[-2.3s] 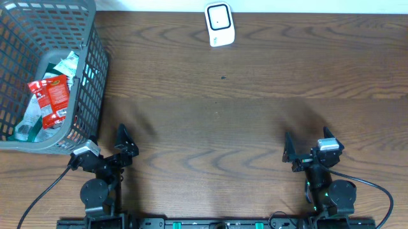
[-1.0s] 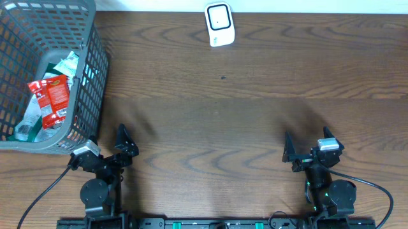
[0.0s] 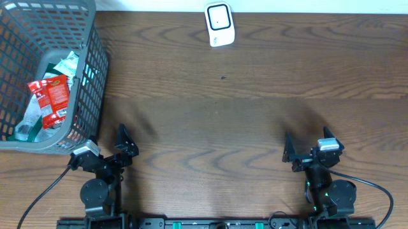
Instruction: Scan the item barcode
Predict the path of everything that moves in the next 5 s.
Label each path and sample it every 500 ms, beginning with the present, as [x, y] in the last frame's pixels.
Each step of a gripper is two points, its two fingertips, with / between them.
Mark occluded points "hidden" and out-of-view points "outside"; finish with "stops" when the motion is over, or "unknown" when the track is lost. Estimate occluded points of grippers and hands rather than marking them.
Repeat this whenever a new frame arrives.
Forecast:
robot's left gripper: [93, 135]/[122, 125] [102, 131]/[131, 126] [112, 130]/[140, 129] [116, 129]/[144, 130] [103, 116]/[138, 117] [77, 33]/[119, 24] [24, 59]/[59, 39] [12, 85]/[41, 64] [31, 97]/[58, 80] [35, 99]/[61, 82] [45, 108]/[69, 91]

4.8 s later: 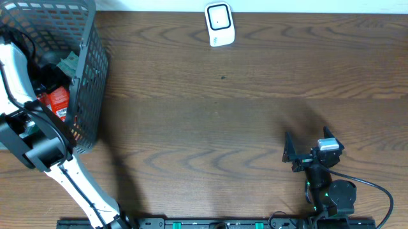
red snack packet: [51, 101] [51, 101] [51, 101] [51, 101] [51, 101] [53, 101] [45, 91] [27, 73] [40, 59] [157, 77] [216, 108]
robot's left gripper: [41, 104]/[66, 88] [50, 108]/[66, 98] [45, 92]/[50, 89] outside/[22, 54] [39, 103]/[61, 90] [48, 111]/[70, 100] [53, 105]/[55, 104] [23, 75]/[25, 74] [39, 62]/[41, 61] [166, 88]/[168, 87] [218, 117]/[220, 117]

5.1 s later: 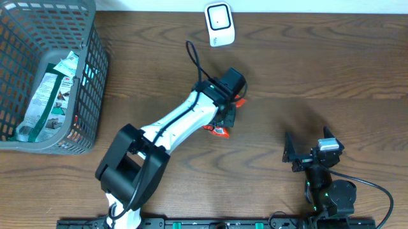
red snack packet: [224, 114] [223, 116] [223, 116] [222, 116] [221, 116] [221, 116] [221, 116] [221, 116] [224, 117] [231, 119] [240, 119]
robot's left gripper: [220, 120]/[222, 121] [228, 108]/[234, 109] [232, 114]/[234, 114] [232, 127]/[234, 127] [234, 126]/[238, 126] [230, 112]/[231, 113] [225, 127]/[227, 127] [228, 116]/[230, 116] [195, 104]/[197, 104] [206, 117]/[208, 117] [223, 125]/[226, 126]

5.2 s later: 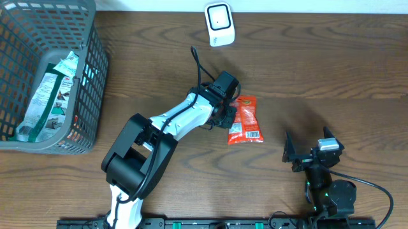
robot's left gripper: [225, 121]/[229, 122] [211, 110]/[226, 114] [52, 60]/[80, 46] [25, 120]/[42, 93] [52, 117]/[61, 97] [55, 136]/[54, 114] [63, 142]/[60, 122] [70, 145]/[69, 133] [70, 140]/[69, 138] [37, 107]/[37, 103] [58, 80]/[60, 77]

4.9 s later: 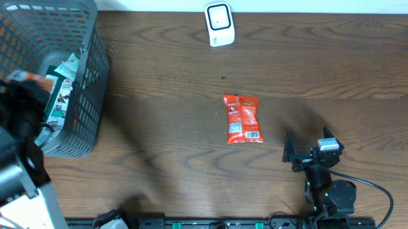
small orange and white packet: [30, 85] [133, 97] [197, 111] [209, 119] [218, 125] [218, 126] [219, 126] [220, 125] [220, 125] [220, 125] hidden
robot's left gripper: [36, 80]/[37, 77] [138, 96]/[141, 95] [207, 111]/[210, 110] [217, 123]/[220, 123] [220, 125]/[223, 125] [212, 124]/[231, 126] [212, 124]/[230, 126] [215, 122]/[232, 123] [217, 120]/[233, 122] [218, 122]/[232, 124] [220, 125]/[225, 125]

